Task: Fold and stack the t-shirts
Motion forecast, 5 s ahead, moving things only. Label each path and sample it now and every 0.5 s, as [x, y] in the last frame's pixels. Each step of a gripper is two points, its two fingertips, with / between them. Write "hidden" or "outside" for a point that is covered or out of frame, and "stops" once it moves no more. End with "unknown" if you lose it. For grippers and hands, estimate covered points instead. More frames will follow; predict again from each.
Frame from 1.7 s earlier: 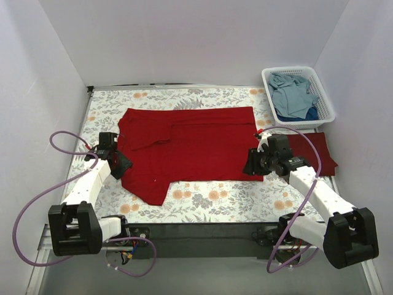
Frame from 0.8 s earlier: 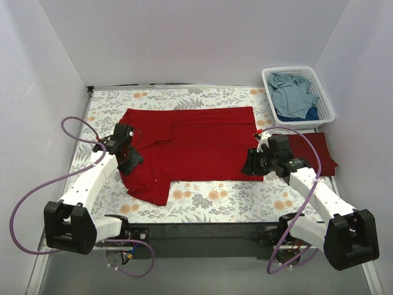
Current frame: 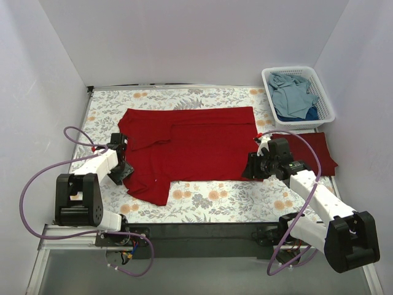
red t-shirt: [186, 149] [186, 149] [186, 149] [186, 149] [186, 150] [186, 148] [186, 143] [187, 138] stops
robot's left gripper: [120, 184]/[127, 178] [125, 178]/[127, 177] [125, 178]/[127, 177] [125, 178]/[127, 176] [125, 178]/[126, 177] [123, 170]/[124, 169] [125, 151]/[126, 150] [124, 145]/[126, 144] [124, 142]/[125, 141] [121, 144]/[129, 137] [133, 165]/[144, 158]
robot's right gripper: [242, 175]/[249, 174] [250, 180]/[257, 180] [259, 183]/[266, 183] [259, 177]/[265, 178] [261, 178]/[262, 178] [266, 177]/[266, 177] [265, 153]/[265, 153] [263, 143]/[263, 143] [263, 137]/[263, 137] [259, 138]/[263, 138] [255, 154]/[262, 155]

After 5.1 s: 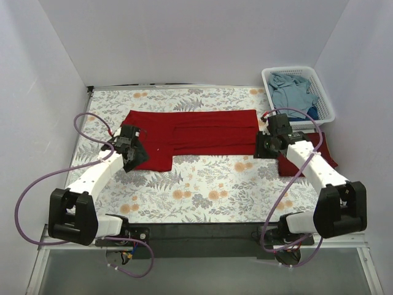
red t-shirt: [187, 136] [187, 136] [189, 135] [190, 134] [190, 134] [190, 134] [190, 134] [190, 135] [195, 156] stops
robot's left gripper: [134, 167]/[144, 160] [141, 171]/[148, 166] [145, 153]/[146, 152] [149, 124]/[150, 123] [147, 115]/[148, 115] [142, 113]/[152, 107] [130, 134]/[134, 130] [126, 158]/[130, 155] [120, 176]/[129, 167] [122, 169]/[134, 158] [122, 168]/[135, 157]
robot's right gripper: [254, 156]/[261, 156] [250, 170]/[256, 170] [249, 171]/[256, 171] [244, 171]/[258, 170] [244, 172]/[258, 171] [242, 165]/[256, 164] [246, 149]/[254, 150] [248, 150]/[255, 152] [255, 177]/[265, 179] [237, 166]/[248, 164] [237, 162]/[248, 156]

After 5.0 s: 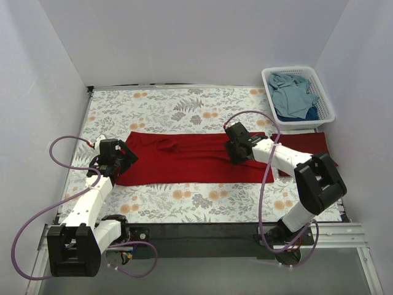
robot's left gripper: [122, 168]/[135, 157] [123, 168]/[135, 157] [124, 168]/[135, 157] [134, 146]/[141, 140] [139, 147]/[144, 142] [142, 145]/[145, 141] [143, 143]/[144, 142] [143, 141]/[144, 141] [143, 141]/[144, 140] [143, 141]/[144, 141] [142, 137]/[143, 136]
robot's right gripper: [237, 161]/[248, 156] [242, 161]/[253, 154] [244, 146]/[255, 140] [193, 138]/[201, 138] [179, 141]/[185, 144] [176, 140]/[182, 143] [175, 142]/[179, 144] [171, 142]/[176, 145] [171, 142]/[175, 145] [170, 139]/[174, 142] [172, 140]/[172, 140]

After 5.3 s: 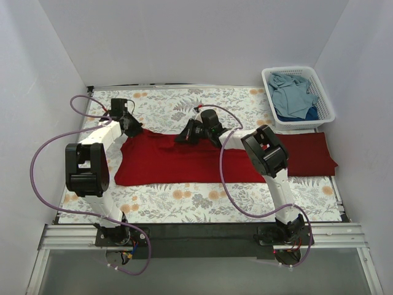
robot's left gripper: [141, 131]/[142, 130] [140, 131]/[141, 130] [135, 137]/[136, 136] [136, 140]/[137, 139] [133, 147]/[134, 146] [132, 153]/[133, 153] [129, 158]/[132, 156] [123, 162]/[128, 157] [135, 152]/[138, 150] [134, 164]/[135, 163] [128, 163]/[133, 158]
robot's right gripper: [175, 140]/[175, 140] [178, 136]/[178, 136] [175, 139]/[175, 139] [174, 141]/[174, 141] [173, 148]/[173, 148] [172, 156]/[172, 156] [172, 165]/[175, 161] [198, 163]/[203, 158] [179, 151]/[183, 149] [169, 158]/[172, 157] [179, 153]/[183, 153]

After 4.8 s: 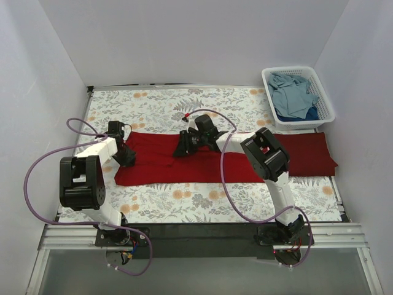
red t-shirt: [195, 159] [195, 159] [197, 156] [197, 167] [196, 171] [196, 171] [191, 155] [189, 149] stops
robot's left gripper: [131, 165]/[133, 164] [126, 164]/[132, 158] [129, 169]/[133, 165] [144, 125]/[149, 121] [144, 127]/[151, 123] [164, 152]/[166, 151] [165, 126]/[168, 124] [155, 137]/[167, 132] [149, 185]/[161, 178] [154, 200]/[165, 194] [157, 204]/[168, 198]
robot's right gripper: [173, 155]/[176, 154] [195, 156]/[200, 153] [220, 174]/[225, 171] [190, 200]/[195, 196] [199, 188]/[205, 183] [217, 186]/[224, 181] [221, 180]/[229, 176] [223, 177]/[234, 173] [220, 188]/[229, 186] [219, 192]/[226, 191] [221, 193]/[225, 192]

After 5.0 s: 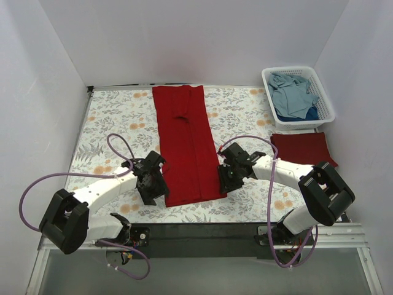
red t-shirt: [189, 147] [189, 147] [189, 147] [190, 154] [192, 159] [191, 148] [191, 143] stops
robot's left gripper: [156, 204]/[167, 198] [160, 203]/[170, 198] [164, 202]/[169, 200] [165, 204]/[166, 204] [168, 222]/[169, 221] [166, 157]/[167, 157] [163, 141]/[164, 140] [164, 141]/[166, 140] [166, 142]/[174, 138] [173, 171]/[179, 169] [172, 174]/[178, 172]
robot's right gripper: [220, 193]/[225, 192] [223, 193]/[223, 193] [222, 194]/[222, 194] [224, 199]/[224, 199] [230, 214]/[230, 214] [216, 155]/[216, 155] [213, 137]/[213, 137] [217, 138]/[217, 138] [212, 139]/[217, 137] [195, 150]/[198, 149] [192, 128]/[196, 127]

